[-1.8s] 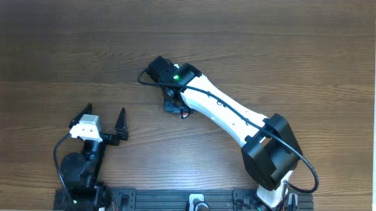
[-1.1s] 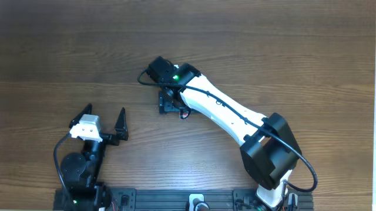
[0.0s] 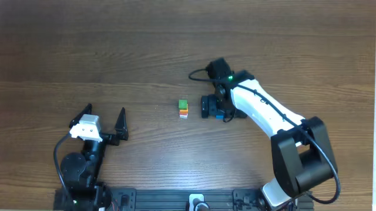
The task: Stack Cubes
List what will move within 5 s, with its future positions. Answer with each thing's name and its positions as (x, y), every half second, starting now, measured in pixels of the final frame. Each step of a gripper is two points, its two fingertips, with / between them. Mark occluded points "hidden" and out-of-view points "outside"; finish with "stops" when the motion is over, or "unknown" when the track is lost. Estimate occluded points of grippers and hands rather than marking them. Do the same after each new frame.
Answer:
robot's right gripper: (208, 111)/(234, 111) (209, 112)/(230, 112) (214, 113)/(225, 113) (217, 113)/(223, 113) (219, 112)/(223, 112) (193, 93)/(197, 92) (182, 99)/(186, 99) (181, 102)/(185, 102) stops

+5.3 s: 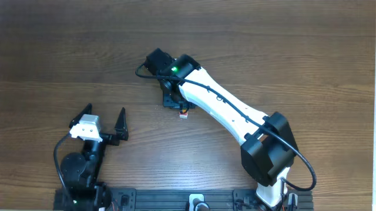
robot's right gripper: (180, 102)/(188, 102) (172, 102)/(197, 101) (206, 72)/(235, 74) (252, 67)/(283, 71) (268, 97)/(301, 99) (252, 111)/(283, 109) (254, 109)/(286, 107) stops

